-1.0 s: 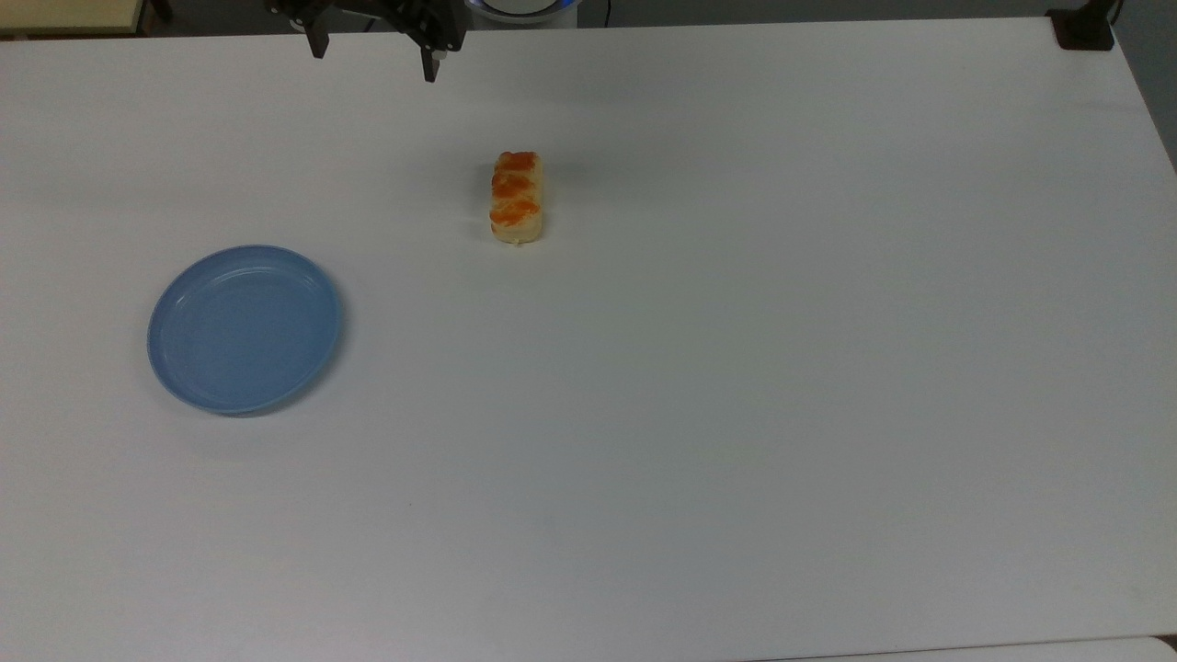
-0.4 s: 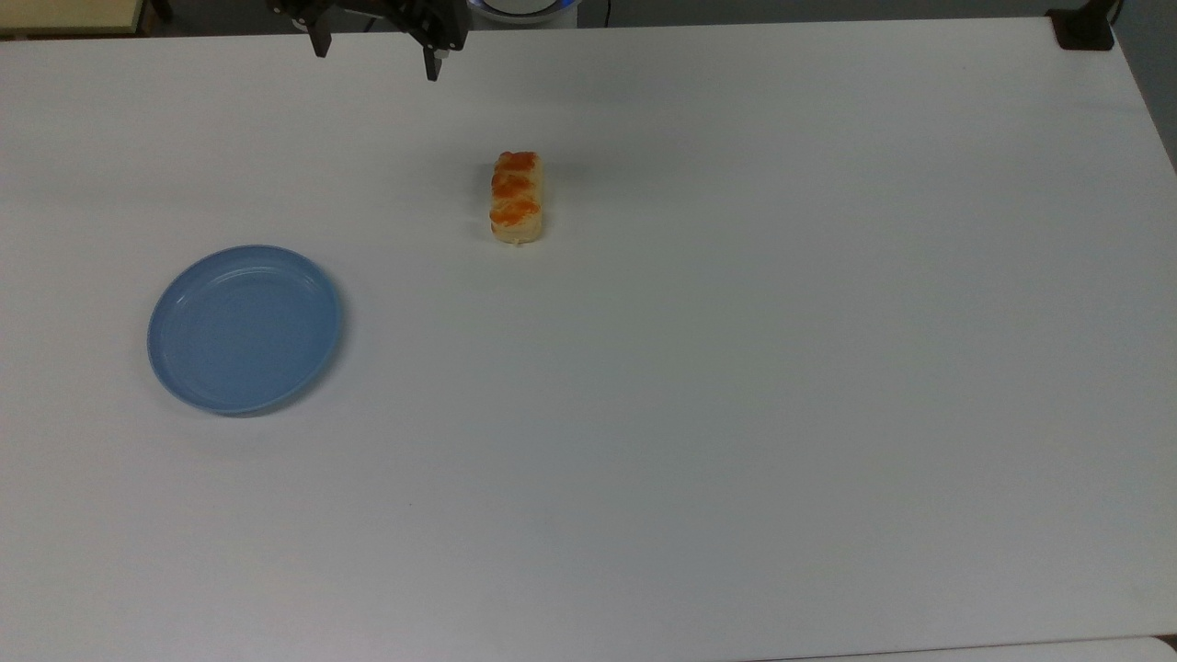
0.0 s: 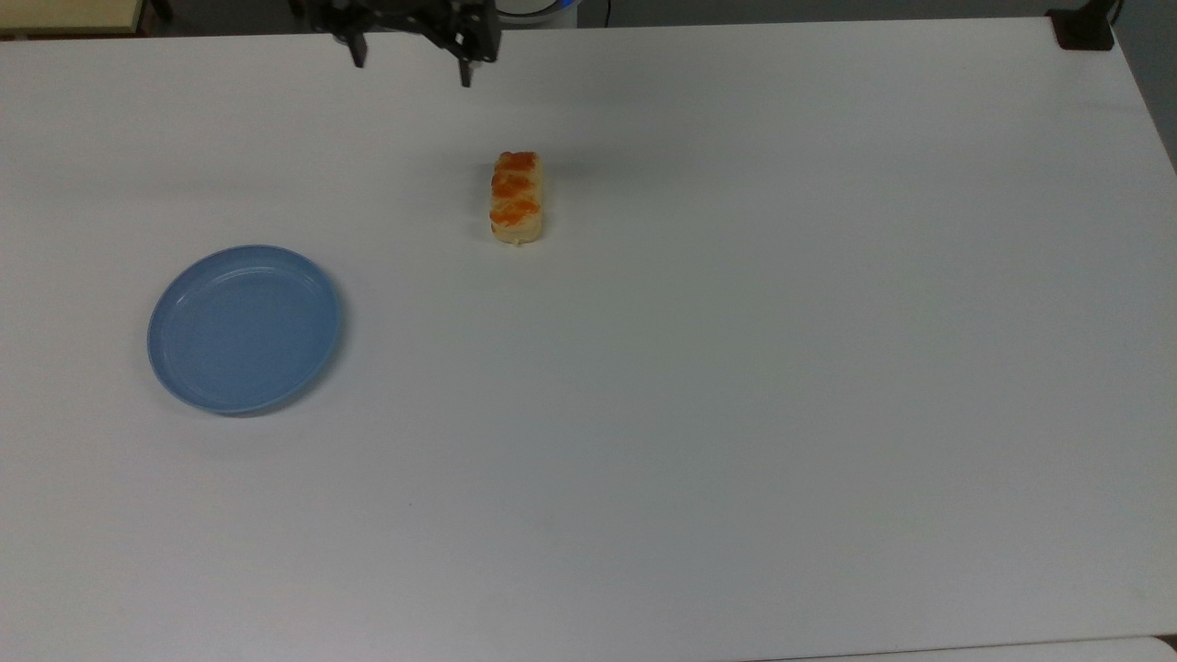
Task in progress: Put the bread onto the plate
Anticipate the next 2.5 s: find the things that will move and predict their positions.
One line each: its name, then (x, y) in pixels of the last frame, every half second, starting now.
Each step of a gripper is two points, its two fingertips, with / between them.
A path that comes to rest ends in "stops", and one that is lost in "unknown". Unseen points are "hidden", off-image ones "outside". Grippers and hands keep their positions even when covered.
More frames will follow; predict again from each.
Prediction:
golden bread roll: (517, 197) (517, 197) (517, 197) (493, 204) (317, 225) (243, 286)
black robot gripper: (359, 66)/(465, 86) (461, 130)/(552, 140) (477, 178)/(561, 188) (472, 198)/(516, 204) (294, 216)/(342, 225) (217, 281)/(268, 291)

